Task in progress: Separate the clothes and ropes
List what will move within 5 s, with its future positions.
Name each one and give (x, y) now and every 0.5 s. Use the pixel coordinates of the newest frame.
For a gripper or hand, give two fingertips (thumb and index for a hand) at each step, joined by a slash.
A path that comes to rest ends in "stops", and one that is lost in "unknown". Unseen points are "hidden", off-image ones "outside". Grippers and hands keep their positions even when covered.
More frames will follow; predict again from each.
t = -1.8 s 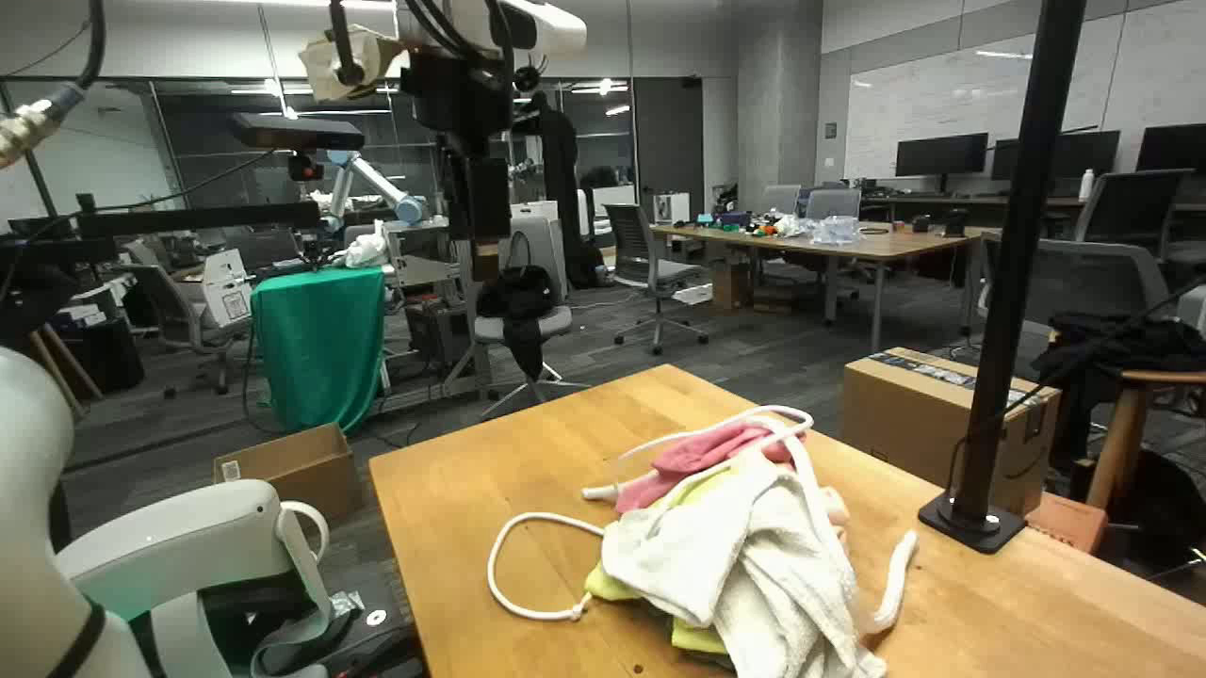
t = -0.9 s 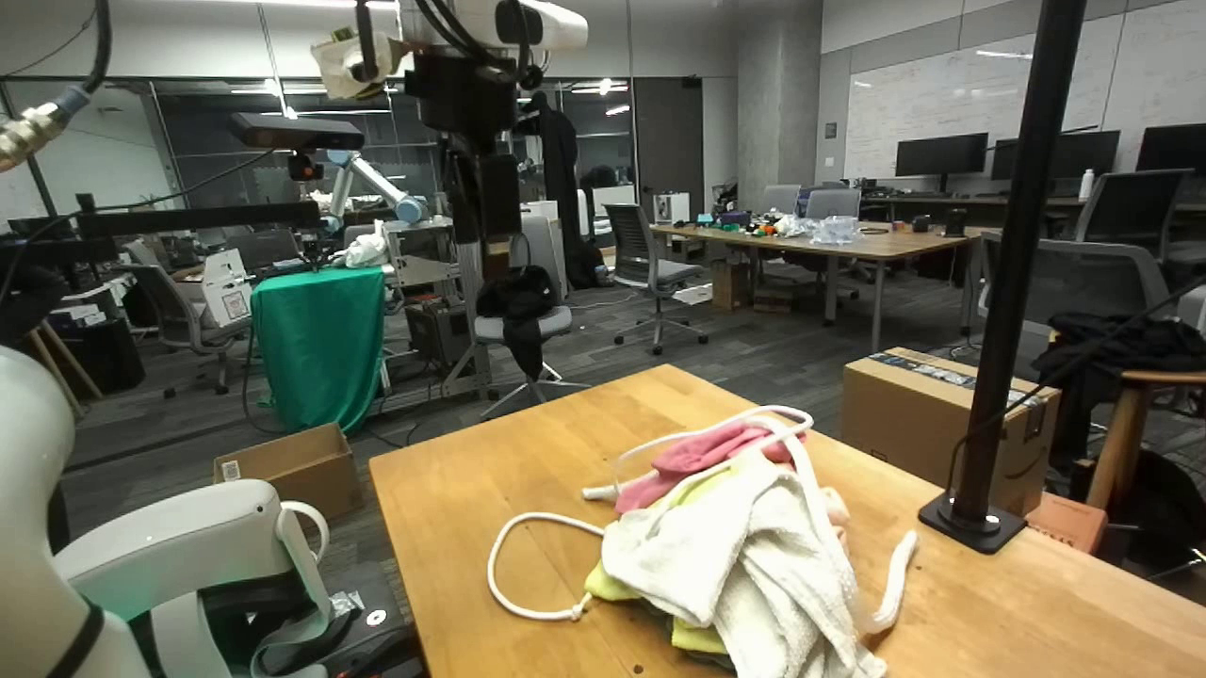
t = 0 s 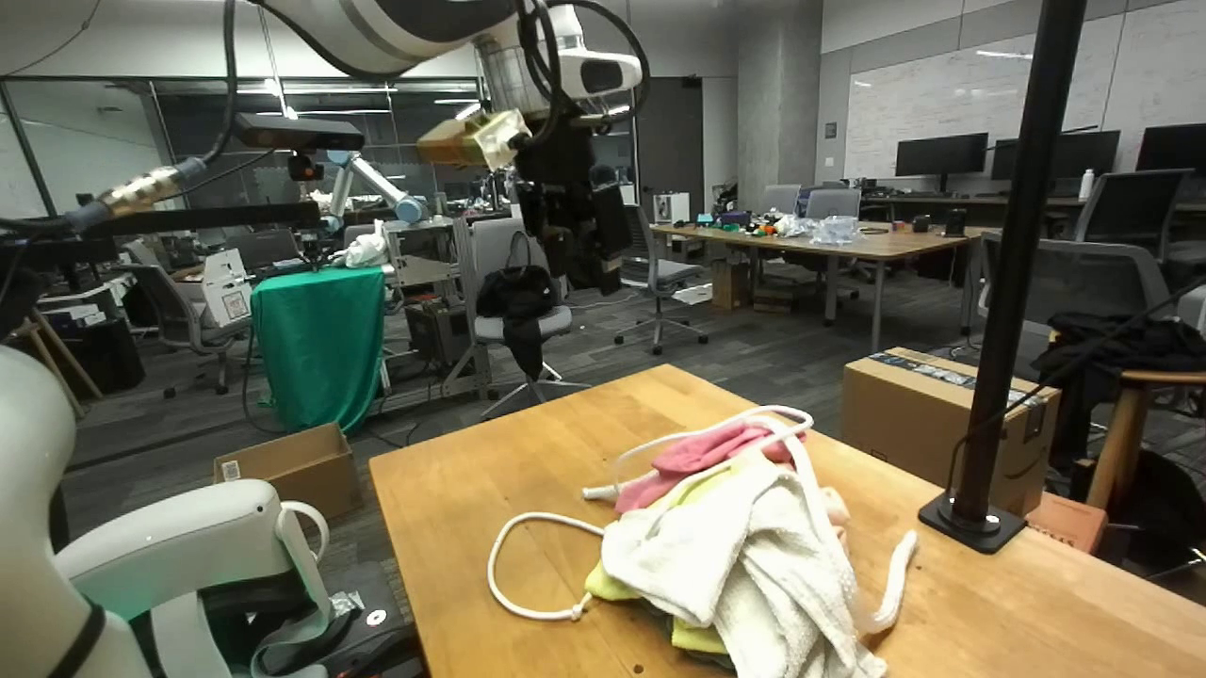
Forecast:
gripper: (614, 291)/(566, 277) (668, 317)/(614, 307) (676, 330)/(630, 314) (707, 352)/(670, 330) (746, 381)/(713, 355) (757, 399)/(728, 369) (763, 415)/(736, 383) (759, 411)/(733, 379) (750, 419)/(727, 386) (753, 429)/(732, 394) (743, 436)/(724, 399)

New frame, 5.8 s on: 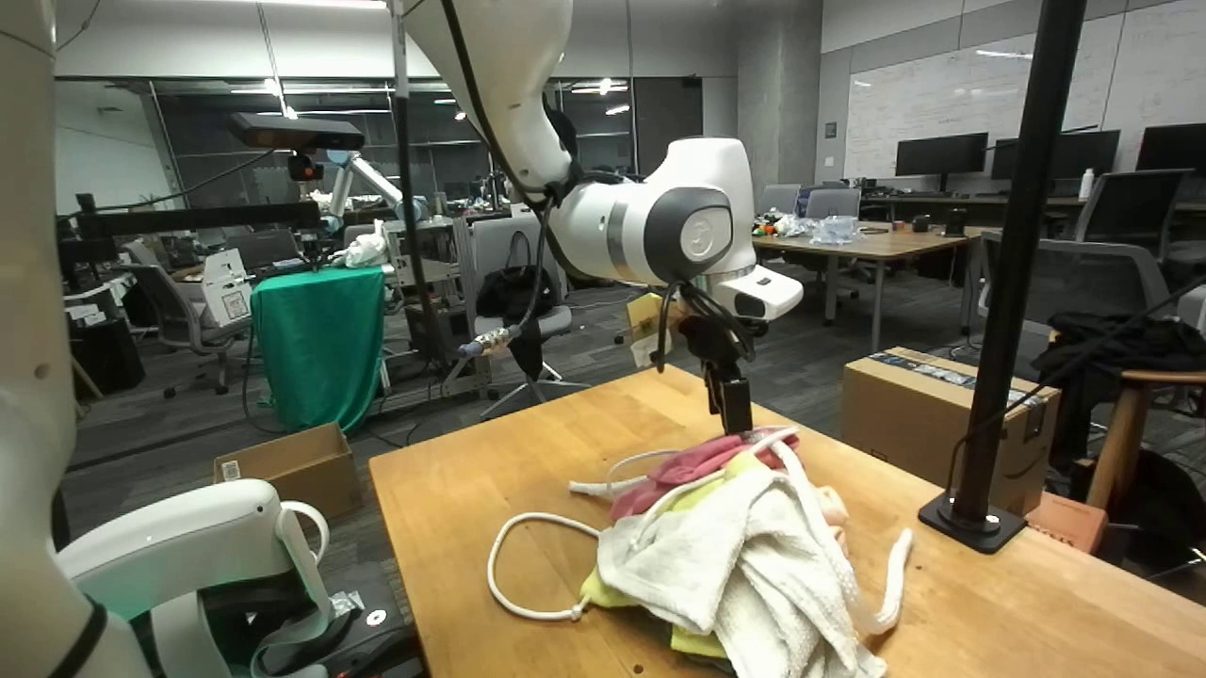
thin white rope: (643, 510) (643, 510) (642, 508) (641, 504) (643, 488) (649, 458) (672, 395) (698, 311) (712, 262) (722, 232) (660, 281)
gripper: (736, 451)/(718, 415) (738, 447)/(720, 411) (735, 446)/(723, 423) (727, 430)/(726, 427) (728, 400)/(726, 396) (733, 335)/(730, 332) (754, 222)/(751, 220) (783, 55)/(779, 55) outside outside outside

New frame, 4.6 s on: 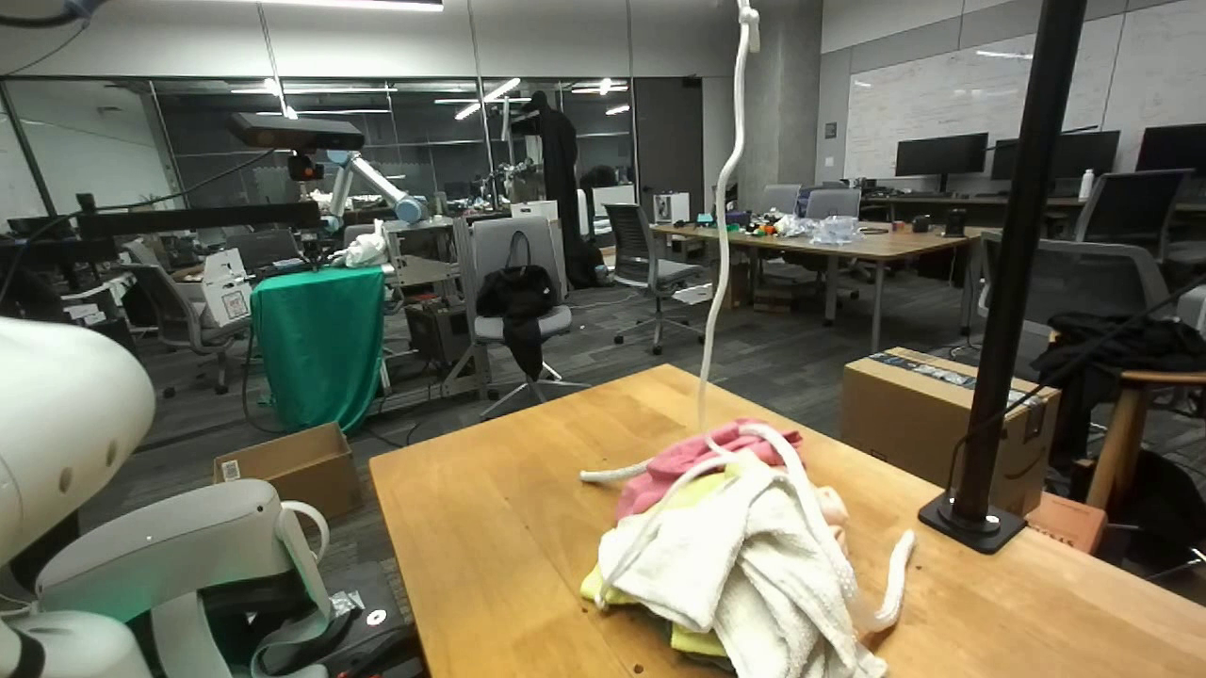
thin white rope: (724, 226) (676, 293) (721, 333) (745, 338) (822, 336) (859, 401) (881, 492) (903, 582) hidden hidden hidden

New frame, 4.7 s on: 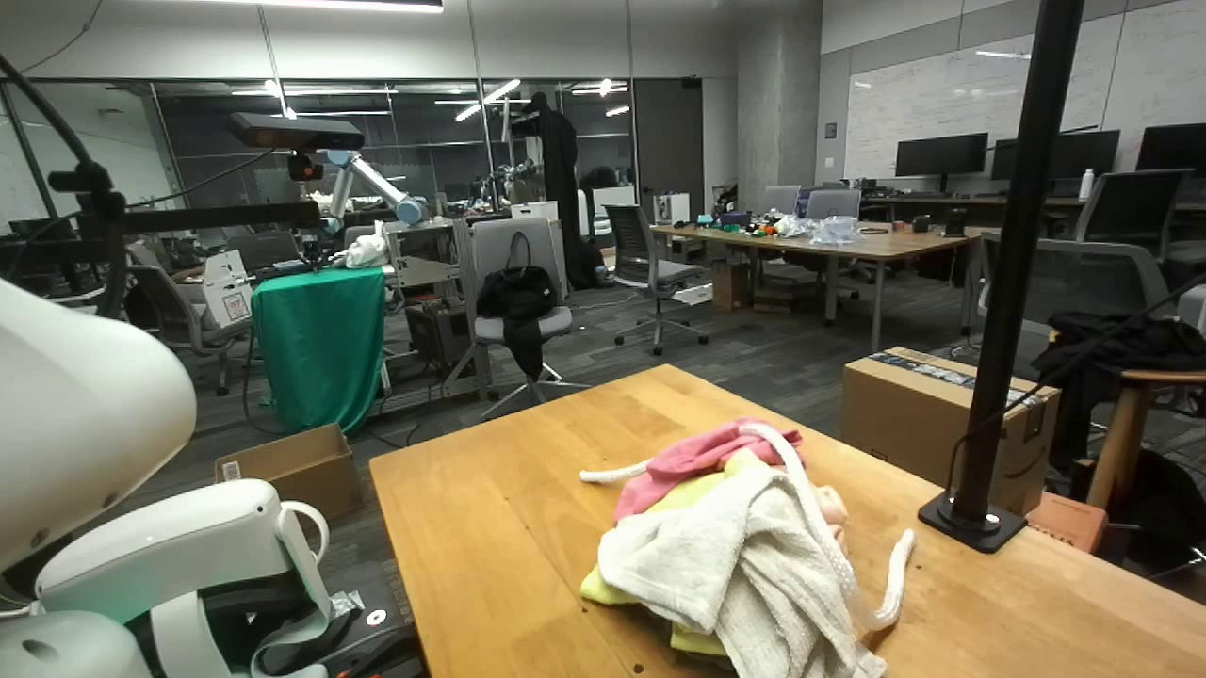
gripper: outside outside outside outside outside outside outside outside outside (960, 247)/(912, 218) (820, 421)/(778, 373)

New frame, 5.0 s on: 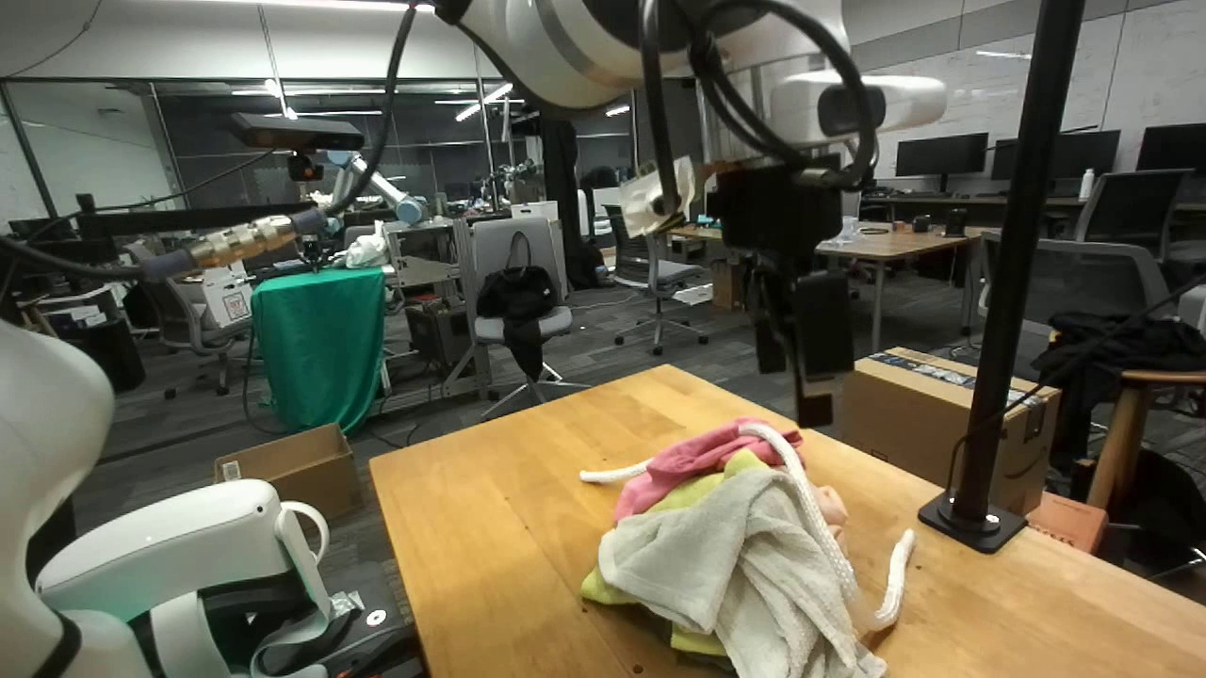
white towel: (744, 576) (744, 576) (744, 576) (744, 578) (747, 578) (750, 572) (736, 526) (697, 434) (629, 337) (560, 275) (517, 263)
yellow cloth: (682, 565) (682, 565) (682, 565) (682, 565) (682, 566) (682, 565) (679, 554) (672, 530) (657, 510) (695, 542) (714, 559)
human hand: outside outside outside outside outside outside outside outside outside (51, 130)/(77, 141) (102, 146)/(127, 157)
gripper: (820, 421)/(778, 373) (762, 510)/(722, 453) (743, 552)/(701, 492) (738, 577)/(694, 514) (726, 576)/(698, 535) (713, 552)/(709, 546) (713, 469)/(708, 465) (682, 311)/(677, 308) (597, 209)/(592, 208) (545, 167)/(540, 168) (502, 169)/(497, 170)

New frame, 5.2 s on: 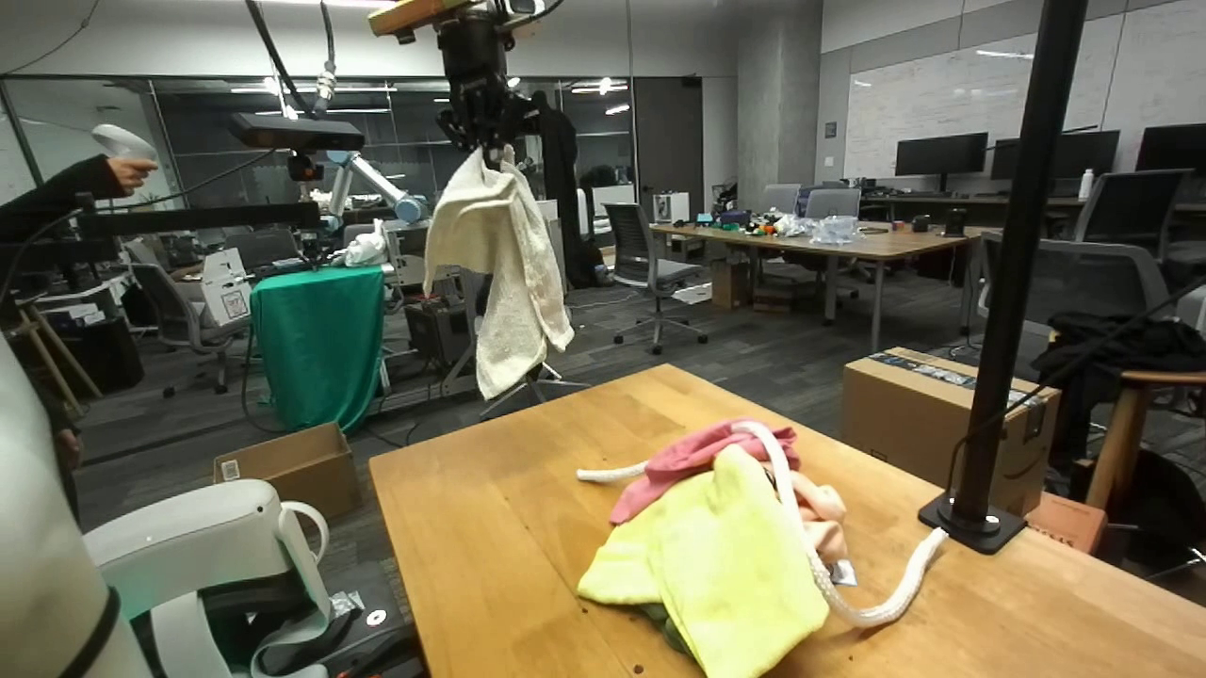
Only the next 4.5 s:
white towel: (503, 266) (526, 292) (568, 314) (590, 337) (594, 381) (594, 389) stops
human hand: (132, 156)/(156, 166) (167, 200)/(188, 210) (177, 227)/(199, 231) (180, 233)/(203, 237) (175, 241)/(198, 245) outside outside outside outside outside
gripper: (497, 181)/(492, 182) (522, 219)/(517, 220) (566, 246)/(562, 247) (586, 260)/(582, 260) (610, 263)/(588, 264) (654, 261)/(613, 265) (722, 277)/(676, 281) (767, 351)/(723, 336) (790, 416)/(761, 386) (808, 450)/(791, 411)

